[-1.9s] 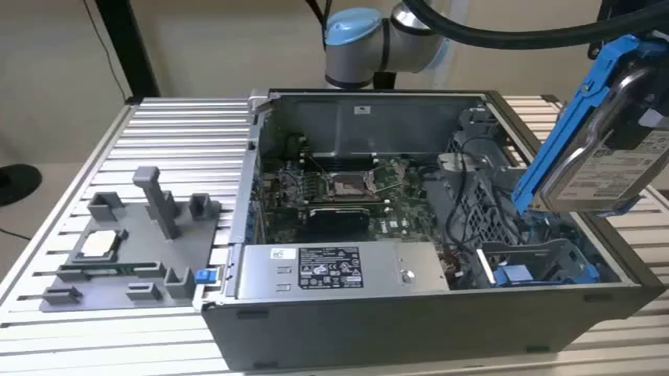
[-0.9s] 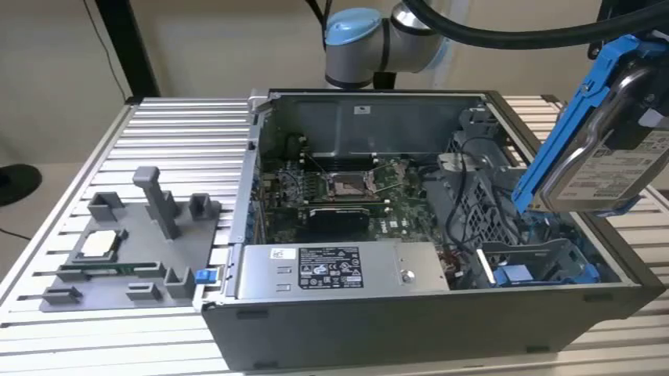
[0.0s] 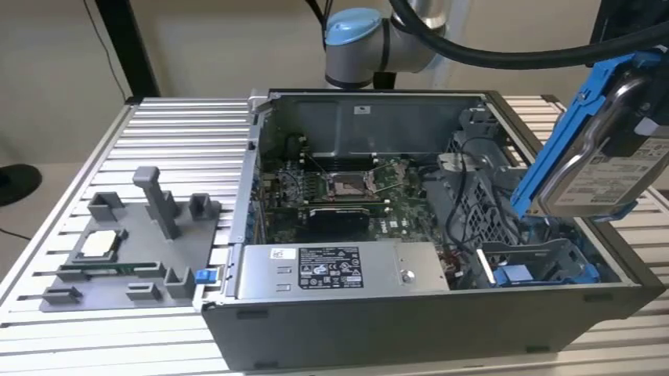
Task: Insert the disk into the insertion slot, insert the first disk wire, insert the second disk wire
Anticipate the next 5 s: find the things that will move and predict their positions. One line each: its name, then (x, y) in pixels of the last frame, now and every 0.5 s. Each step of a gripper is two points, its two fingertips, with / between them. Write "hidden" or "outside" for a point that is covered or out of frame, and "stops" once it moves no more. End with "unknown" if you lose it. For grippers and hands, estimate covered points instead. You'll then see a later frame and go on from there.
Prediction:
hard disk in blue caddy: (615, 142) (610, 151) (607, 156) (607, 156) (605, 160) (601, 166) (598, 172) (594, 179) (588, 187) (582, 195) (577, 199)
gripper: (601, 143)/(601, 143) (598, 154)/(598, 154) (597, 157)/(597, 157) (597, 157)/(597, 157) (597, 157)/(597, 157) (596, 161)/(596, 161) (592, 171)/(592, 171) (587, 179)/(587, 179) (583, 186)/(583, 186) (577, 192)/(577, 192) (571, 196)/(571, 196)

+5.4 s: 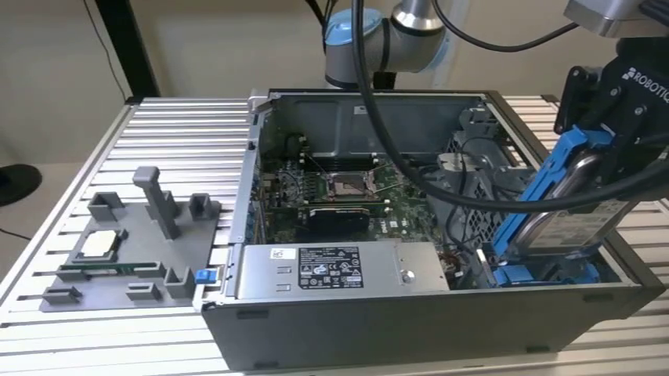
hard disk in blue caddy: (574, 201) (571, 204) (568, 207) (565, 210) (562, 213) (559, 217) (556, 222) (552, 226) (552, 226) (546, 234) (517, 271)
gripper: (568, 197)/(568, 197) (565, 200)/(565, 200) (562, 203)/(562, 203) (559, 206)/(559, 206) (556, 208)/(556, 208) (551, 212)/(551, 212) (548, 216)/(548, 216) (545, 220)/(545, 220) (544, 221)/(544, 221) (544, 221)/(544, 221) (530, 182)/(577, 249)

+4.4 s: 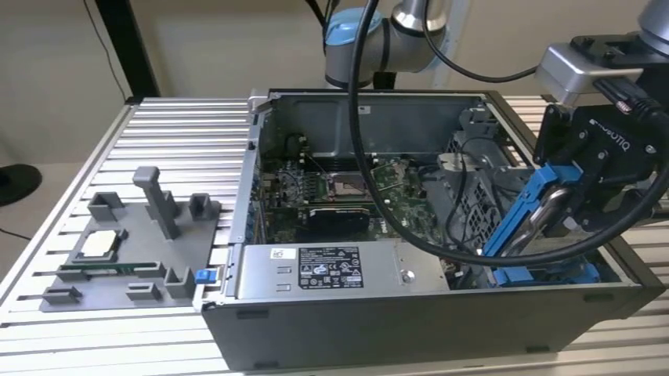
hard disk in blue caddy: (552, 227) (523, 264) (511, 279) stops
gripper: (544, 221)/(544, 221) (530, 182)/(577, 249) (530, 182)/(577, 249) (530, 182)/(577, 249) (530, 182)/(577, 249) (530, 182)/(577, 249) (531, 181)/(579, 247) (534, 175)/(583, 242) (536, 168)/(586, 234) stops

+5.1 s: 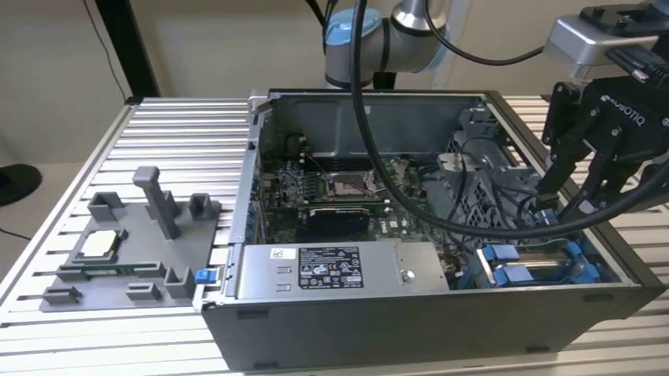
gripper: (539, 166)/(591, 231) (543, 167)/(597, 231) (543, 167)/(598, 231) (542, 165)/(597, 229) (539, 161)/(592, 223) (537, 161)/(591, 221) (533, 164)/(586, 223) (530, 166)/(583, 224) stops

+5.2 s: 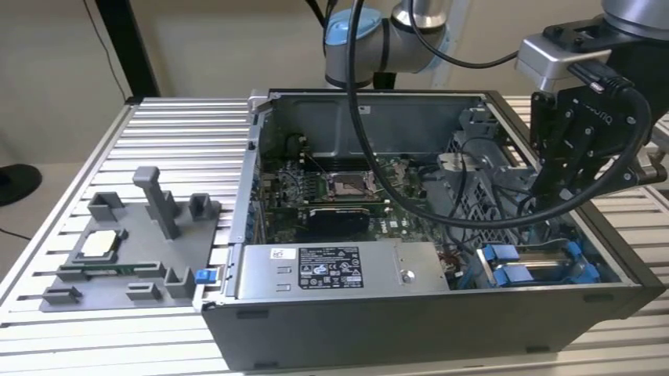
gripper: (527, 164)/(579, 222) (526, 165)/(578, 222) (544, 199)/(544, 199) (544, 199)/(544, 199) (544, 199)/(544, 199) (544, 199)/(544, 199) (544, 200)/(544, 200) (549, 205)/(549, 205) (554, 211)/(554, 211) (559, 216)/(559, 216) (564, 222)/(564, 222)

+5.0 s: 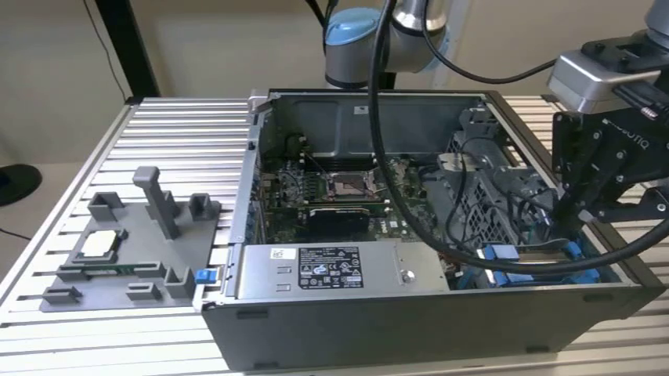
gripper: (564, 222)/(564, 222) (568, 226)/(568, 226) (568, 227)/(568, 227) (568, 227)/(568, 227) (569, 227)/(569, 227) (570, 230)/(570, 230) (574, 235)/(574, 235) stops

